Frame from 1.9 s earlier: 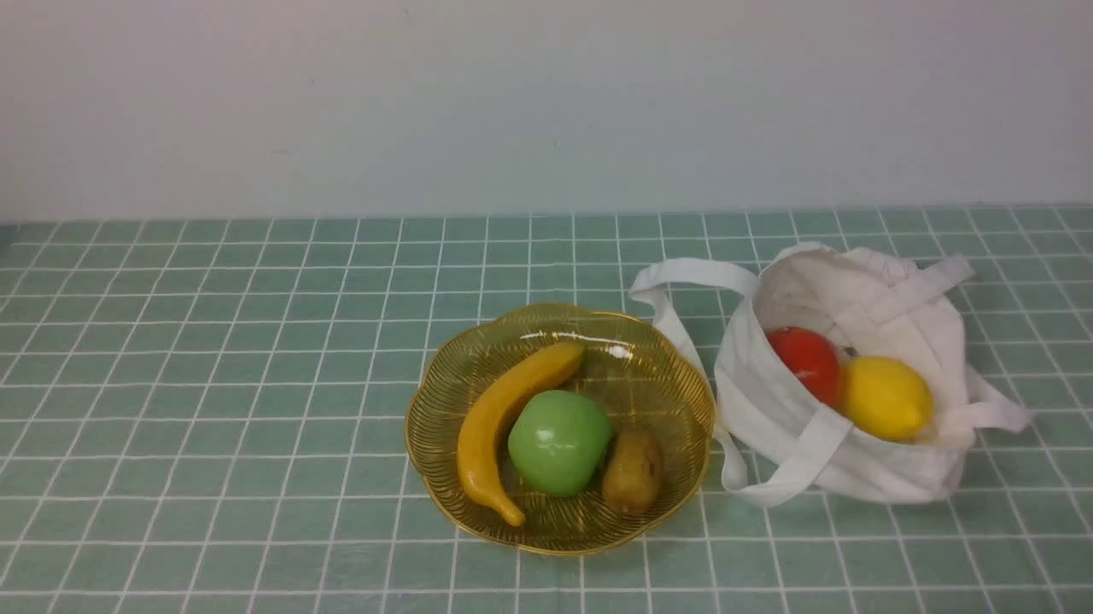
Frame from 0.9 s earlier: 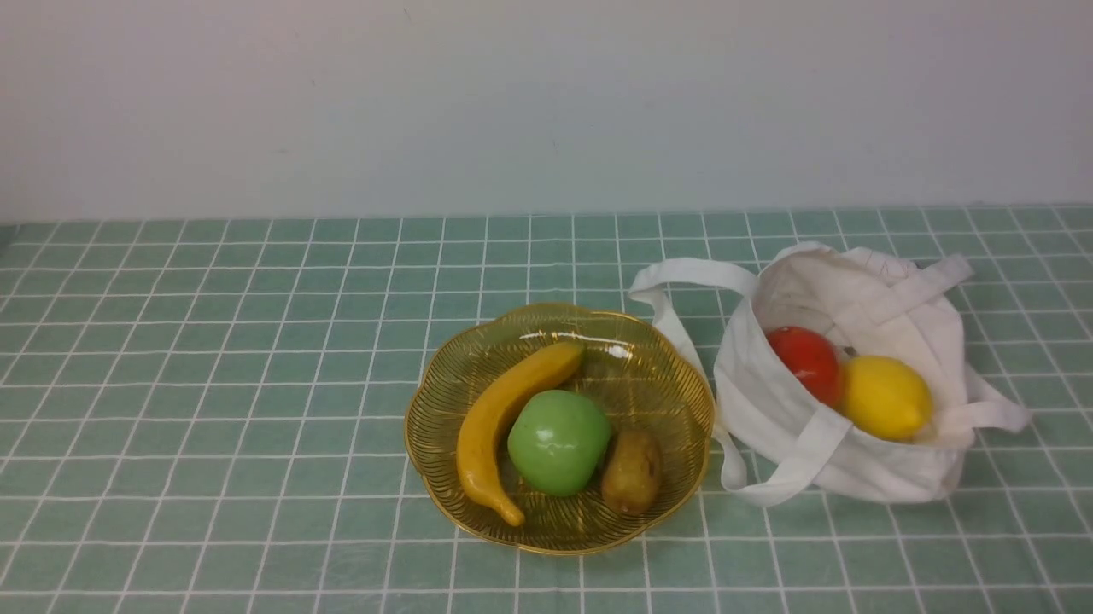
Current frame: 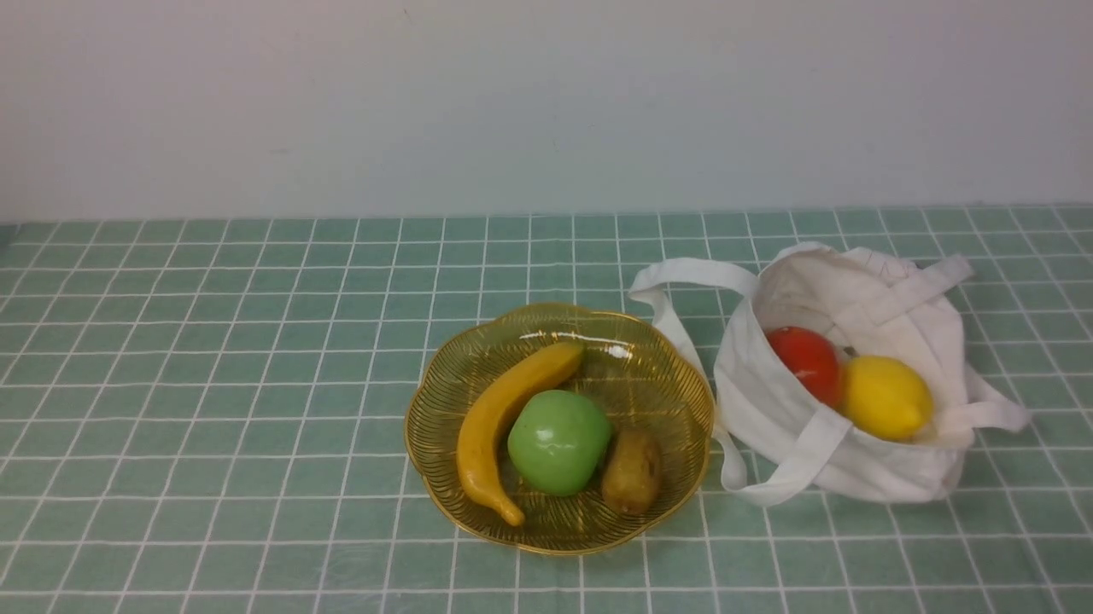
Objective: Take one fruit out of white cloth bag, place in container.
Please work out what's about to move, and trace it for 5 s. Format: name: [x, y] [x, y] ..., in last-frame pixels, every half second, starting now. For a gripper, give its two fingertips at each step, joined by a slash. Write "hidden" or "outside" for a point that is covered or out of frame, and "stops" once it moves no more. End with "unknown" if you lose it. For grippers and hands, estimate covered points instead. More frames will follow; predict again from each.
red round fruit: [799, 367] [799, 367] [799, 367] [799, 367] [799, 367] [794, 373] [806, 383] [839, 349] [815, 286] [644, 312] [634, 352]
robot's right gripper: outside outside outside [943, 347]/[973, 352] [820, 316]/[897, 316] [782, 335]/[851, 338] [767, 355]/[816, 356] [818, 314]/[870, 307] [862, 214]/[920, 201] [627, 272]/[677, 254] [591, 334]/[660, 308]

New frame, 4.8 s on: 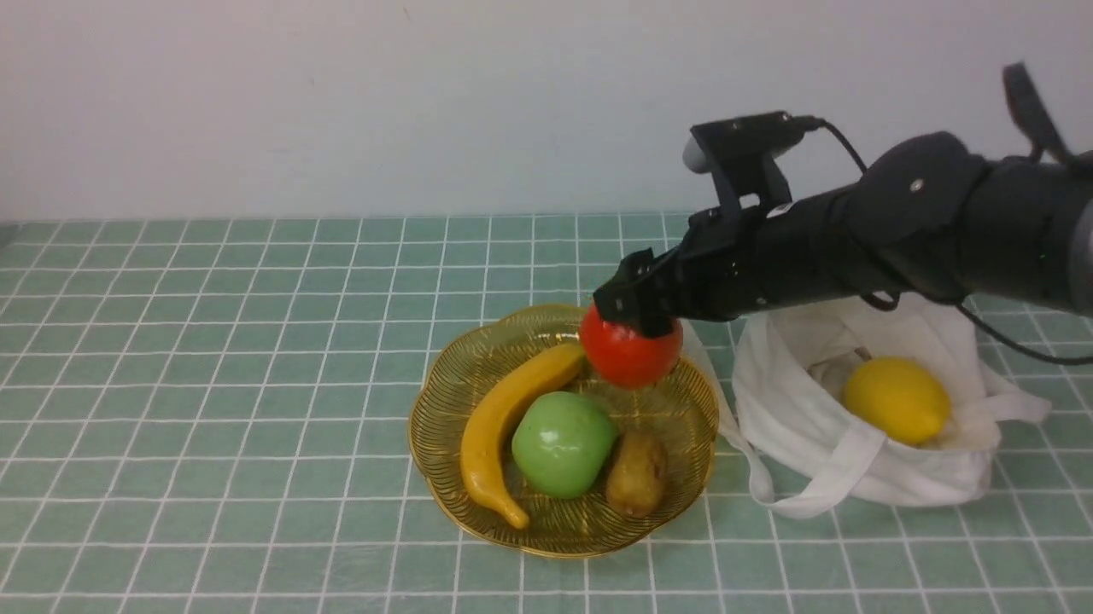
red round fruit: [630, 339] [639, 371] [643, 388] stops
robot's right gripper: [603, 304]/[660, 284] [577, 291]/[636, 261] [768, 170]/[771, 168] [1087, 376]/[1087, 376] outside outside outside outside outside outside outside

